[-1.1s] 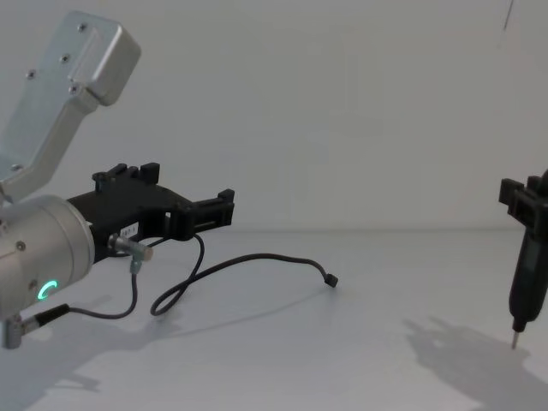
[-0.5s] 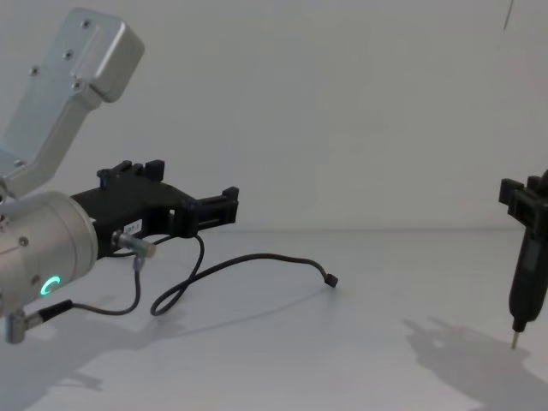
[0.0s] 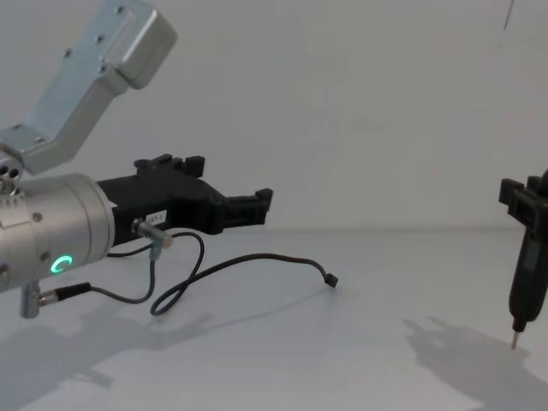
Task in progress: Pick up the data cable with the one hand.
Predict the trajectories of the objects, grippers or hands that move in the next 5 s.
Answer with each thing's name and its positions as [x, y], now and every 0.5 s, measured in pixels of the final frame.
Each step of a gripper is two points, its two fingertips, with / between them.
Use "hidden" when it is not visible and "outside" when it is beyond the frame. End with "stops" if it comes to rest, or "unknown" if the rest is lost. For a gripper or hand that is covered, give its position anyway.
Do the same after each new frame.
black data cable: [209, 270] [209, 270] [209, 270] [210, 272] [212, 274] [216, 275] [222, 275] [227, 275] [222, 277] [217, 276] [214, 275]
black voltage tester pen: [532, 261] [532, 261] [532, 261] [532, 261] [532, 261] [532, 261] [532, 261] [532, 261] [531, 258] [519, 219] [501, 191]
left gripper: [265, 205]/[197, 168] [299, 229]/[241, 187] [314, 278]/[268, 232] [310, 297]/[268, 252] [299, 294]/[269, 264] [289, 284]/[272, 267] [281, 275]/[274, 268] [266, 262]/[263, 256] [235, 257]/[232, 249] [214, 253]/[212, 244] [206, 250]/[204, 242]
right gripper: [507, 192]/[533, 187] [507, 192]/[533, 187] [507, 192]/[533, 187] [507, 192]/[533, 187] [507, 192]/[533, 187] [507, 192]/[533, 187] [507, 192]/[533, 187] [507, 192]/[533, 187] [506, 188]/[533, 183] [501, 147]/[528, 146] [489, 119]/[512, 116]

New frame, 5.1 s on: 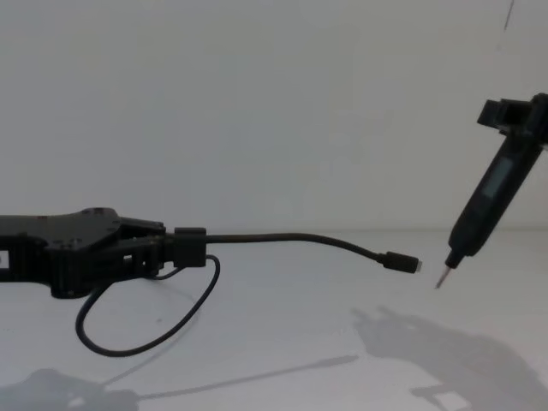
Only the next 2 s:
black voltage tester pen: [497, 187] [492, 178] [488, 170] [482, 165] [476, 160]
right gripper: [486, 114]/[508, 111] [487, 105]/[510, 100] [488, 96]/[512, 88] [476, 89]/[502, 83] [464, 83]/[492, 77]

